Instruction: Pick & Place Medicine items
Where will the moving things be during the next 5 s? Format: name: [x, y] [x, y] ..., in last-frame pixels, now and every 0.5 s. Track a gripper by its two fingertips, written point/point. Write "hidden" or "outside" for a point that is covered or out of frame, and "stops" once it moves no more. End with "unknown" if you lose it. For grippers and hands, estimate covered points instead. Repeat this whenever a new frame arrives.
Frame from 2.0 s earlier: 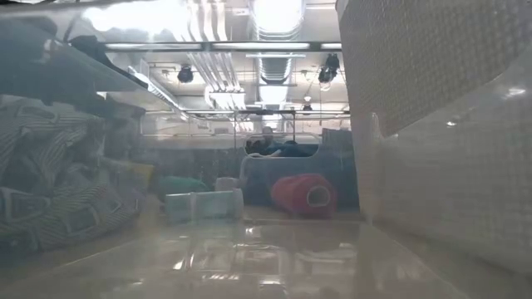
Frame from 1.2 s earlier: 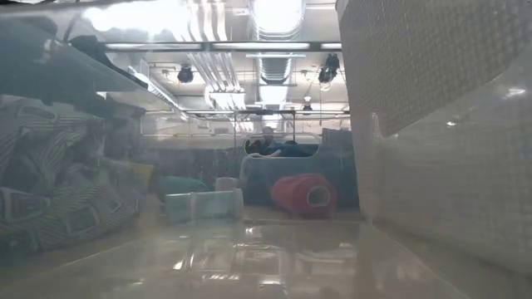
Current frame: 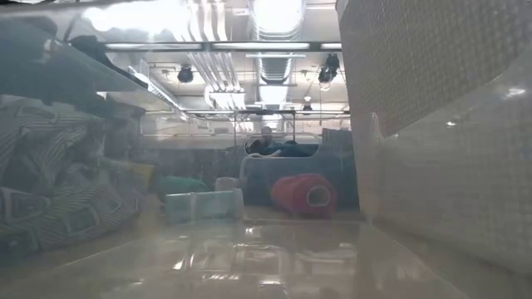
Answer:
robot's left gripper: [146, 113]/[148, 90] [146, 113]/[148, 90] [146, 113]/[148, 90] [146, 113]/[148, 90] [147, 113]/[147, 88] [147, 114]/[146, 89] [148, 108]/[146, 87] [145, 88]/[141, 70] [165, 78]/[162, 65] [195, 71]/[183, 61] [204, 73]/[188, 64]

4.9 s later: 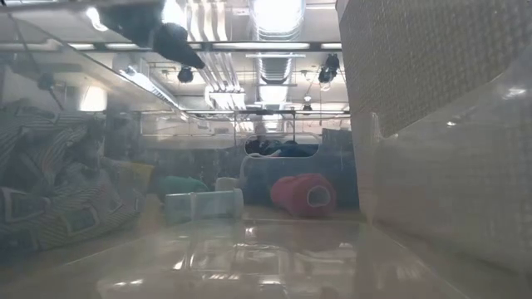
green thread spool: [182, 190] [182, 190] [182, 190] [182, 190] [182, 190] [182, 190] [183, 190] [187, 191] [188, 191] [190, 156] [193, 121]
robot's left gripper: [204, 69]/[188, 60] [209, 95]/[190, 86] [211, 137]/[187, 134] [206, 164]/[174, 167] [199, 186]/[164, 193] [196, 194]/[162, 204] [189, 200]/[161, 208] [184, 203]/[164, 209] [184, 203]/[170, 207] [190, 185]/[178, 189] [184, 135]/[176, 133]

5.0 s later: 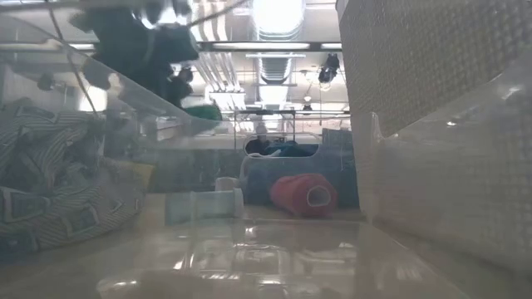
green thread spool: [193, 121] [168, 126] [142, 132] [130, 139] [128, 147] [125, 155] [125, 160] [125, 162] hidden hidden hidden
robot's left gripper: [184, 135]/[176, 133] [138, 128]/[133, 128] [121, 134]/[118, 137] [122, 134]/[120, 138] [119, 140]/[118, 143] [102, 164]/[102, 168] [117, 169]/[117, 173] [116, 170]/[118, 175] [115, 170]/[118, 176] [115, 170]/[117, 176] [129, 157]/[131, 161]

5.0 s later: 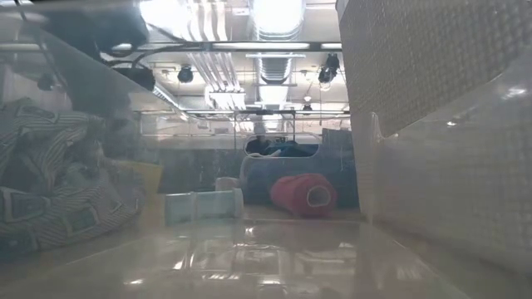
robot's left gripper: [130, 156]/[132, 160] [151, 136]/[154, 136] [191, 105]/[186, 101] [218, 78]/[198, 75] [237, 65]/[201, 70] [259, 81]/[218, 88] [298, 103]/[252, 114] [301, 108]/[258, 123] [319, 142]/[283, 158] [321, 167]/[288, 183] [312, 179]/[280, 193]

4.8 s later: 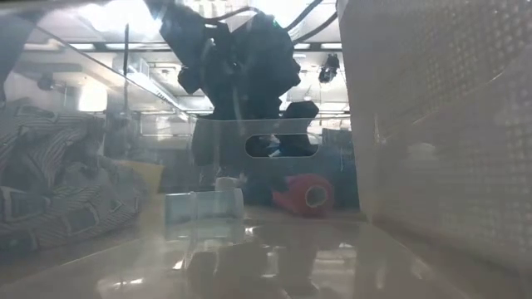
red thread spool: [303, 195] [305, 194] [306, 194] [305, 194] [303, 194] [303, 183] [298, 167] [287, 158] [261, 171] [234, 166] [196, 143]
robot's left gripper: [316, 173]/[284, 188] [304, 187]/[271, 199] [295, 197]/[264, 208] [288, 203]/[260, 215] [283, 205]/[263, 212] [283, 200]/[266, 206] [283, 168]/[267, 172] [268, 167]/[258, 169] [232, 177]/[226, 180] [208, 166]/[207, 168] [175, 143]/[177, 144]

